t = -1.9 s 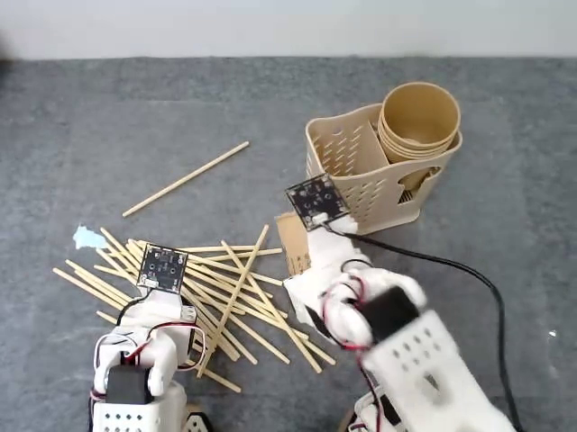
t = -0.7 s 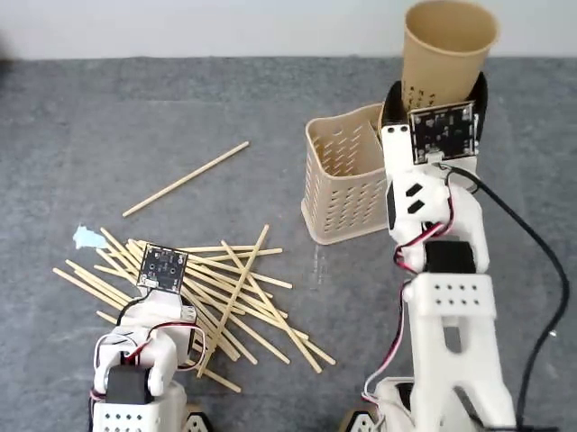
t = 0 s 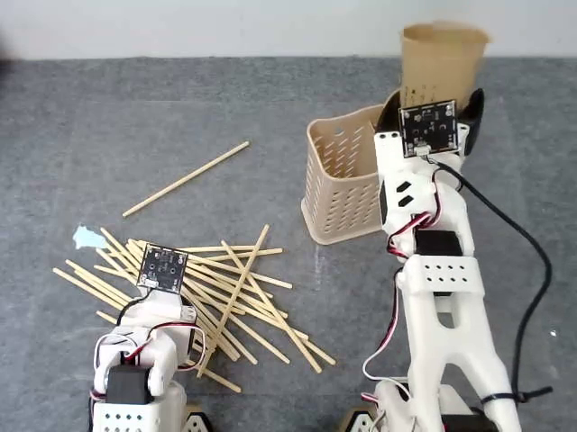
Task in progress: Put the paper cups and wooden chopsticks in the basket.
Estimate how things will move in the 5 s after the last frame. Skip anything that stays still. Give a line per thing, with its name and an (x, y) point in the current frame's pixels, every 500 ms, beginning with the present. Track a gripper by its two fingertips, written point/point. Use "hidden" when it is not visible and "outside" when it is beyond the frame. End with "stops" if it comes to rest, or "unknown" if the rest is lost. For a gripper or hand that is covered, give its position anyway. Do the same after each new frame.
brown paper cup: (439, 81) (424, 97) (432, 104) (424, 115) (417, 125) stops
left gripper: (157, 315)/(168, 317) (157, 315)/(168, 317) (157, 315)/(168, 317) (157, 315)/(168, 317) (157, 315)/(168, 317) (157, 315)/(168, 317) (157, 315)/(168, 317) (157, 315)/(168, 317) (143, 316)/(154, 317) (116, 322)/(126, 320) (98, 331)/(108, 328)
right gripper: (397, 92)/(481, 89) (384, 96)/(468, 89) (391, 101)/(490, 108) (401, 99)/(455, 101) (408, 104)/(422, 104) (404, 100)/(415, 102) (332, 160)/(345, 158) (308, 220)/(320, 217) (301, 253)/(313, 248) (290, 254)/(304, 248) (271, 262)/(288, 254)

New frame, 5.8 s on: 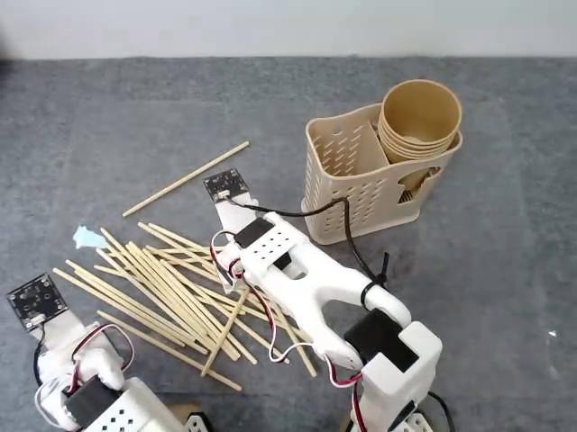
wooden chopstick: (275, 309) (272, 279) (269, 250) (269, 196) (288, 97) (323, 64) (339, 81) (334, 119) (330, 155) stops
wooden chopstick: (239, 304) (241, 291) (243, 277) (245, 266) (247, 261) (247, 261) (247, 261) (247, 261) (247, 261) (247, 261) (252, 267)
right gripper: (240, 275)/(261, 263) (246, 251)/(262, 242) (252, 226)/(263, 221) (255, 166)/(263, 163) (271, 48)/(281, 45) (309, 7)/(320, 7) (329, 32)/(354, 31) (303, 109)/(341, 103) (260, 205)/(286, 194) (244, 228)/(266, 218) (242, 237)/(255, 232)

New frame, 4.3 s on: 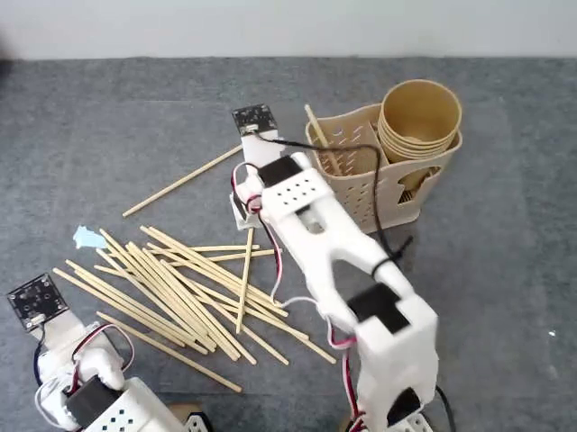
wooden chopstick: (247, 261) (249, 263) (252, 266) (248, 217) (304, 104) (347, 80) (336, 116) (331, 132) (327, 148) (325, 155) (325, 155)
right gripper: (247, 222)/(270, 212) (241, 235)/(260, 227) (239, 234)/(246, 231) (230, 184)/(238, 180) (279, 51)/(291, 48) (334, 17)/(349, 14) (319, 86)/(343, 78) (280, 172)/(303, 159) (241, 258)/(263, 241) (229, 292)/(247, 276) (234, 292)/(246, 281)

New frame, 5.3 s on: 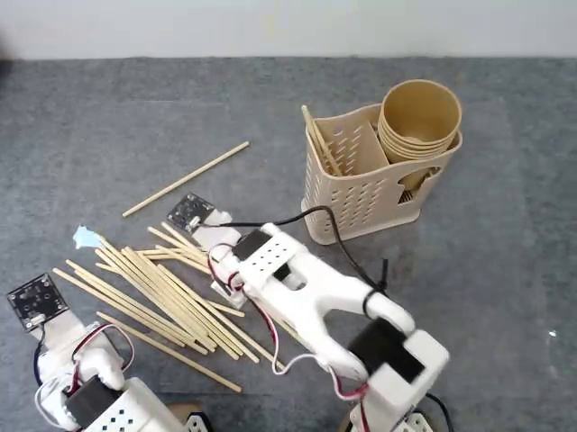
wooden chopstick: (225, 271) (231, 233) (237, 195) (267, 124) (316, 73) (347, 53) (343, 74) (345, 99) (358, 104) (356, 111) (352, 119)
wooden chopstick: (219, 268) (224, 228) (228, 188) (261, 119) (293, 85) hidden hidden hidden hidden hidden hidden
wooden chopstick: (226, 280) (243, 252) (261, 225) (274, 143) (309, 71) (341, 46) (336, 66) (331, 89) (344, 101) (339, 140) (322, 188)
wooden chopstick: (243, 293) (256, 262) (269, 232) (297, 212) (312, 221) (298, 221) stops
wooden chopstick: (270, 314) (280, 291) (290, 268) (311, 243) (315, 250) (299, 254) stops
right gripper: (237, 292)/(245, 283) (251, 265)/(259, 257) (264, 239)/(273, 231) (275, 145)/(286, 139) (306, 62)/(318, 58) (330, 22)/(342, 18) (334, 55)/(345, 52) (341, 102)/(351, 99) (352, 114)/(363, 112) (353, 141)/(366, 139) (356, 173)/(371, 171)

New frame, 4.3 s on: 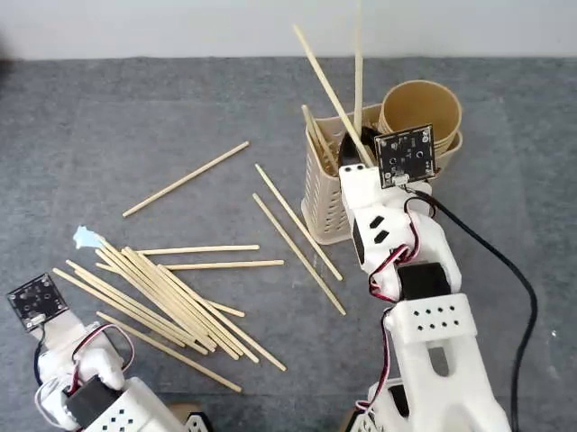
wooden chopstick: (358, 108) (353, 116) (349, 124) (344, 131) stops
wooden chopstick: (345, 121) (329, 169) (312, 217) (296, 265) (288, 267) (288, 267) (288, 267) (288, 267) (286, 271) (281, 276) (280, 277)
wooden chopstick: (299, 254) (299, 254) (299, 254) (299, 254) (299, 254) (299, 254) (299, 254) (299, 254) (297, 255) (284, 261) (298, 208)
right gripper: (352, 129)/(363, 127) (355, 160)/(369, 158) (357, 192)/(374, 189) (360, 223)/(380, 220) (307, 270)/(323, 261) (285, 281)/(306, 266) (274, 264)/(296, 250) (268, 252)/(290, 238) (268, 253)/(287, 240) (266, 249)/(276, 242) (283, 181)/(292, 176)

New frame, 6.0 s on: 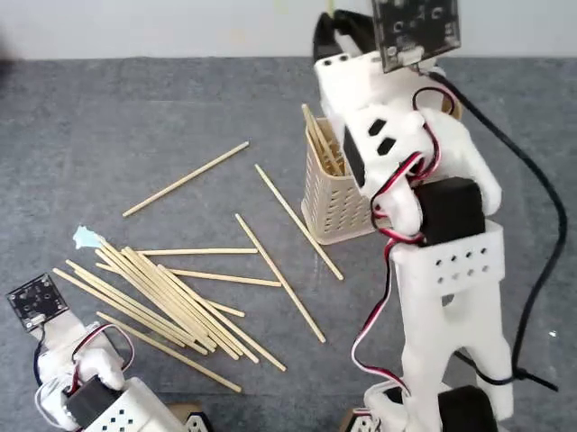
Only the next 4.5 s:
wooden chopstick: (329, 158) (329, 158) (329, 158) (329, 157) (329, 151) (330, 144) stops
wooden chopstick: (325, 155) (325, 155) (325, 155) (325, 154) (325, 149) (325, 143) stops
wooden chopstick: (298, 221) (298, 221) (298, 221) (298, 221) (298, 221) (298, 221) (292, 228) (265, 249) (249, 237) (262, 175)
wooden chopstick: (339, 72) (342, 87) (325, 141) (324, 141) (324, 137) (327, 129) stops
right gripper: (325, 13)/(336, 11) (335, 49)/(349, 46) (304, 91)/(338, 84) (260, 206)/(283, 190) (264, 212)/(286, 198) (270, 204)/(290, 192) (269, 212)/(281, 204) (244, 229)/(251, 224) (229, 220)/(236, 215) (253, 168)/(261, 163)

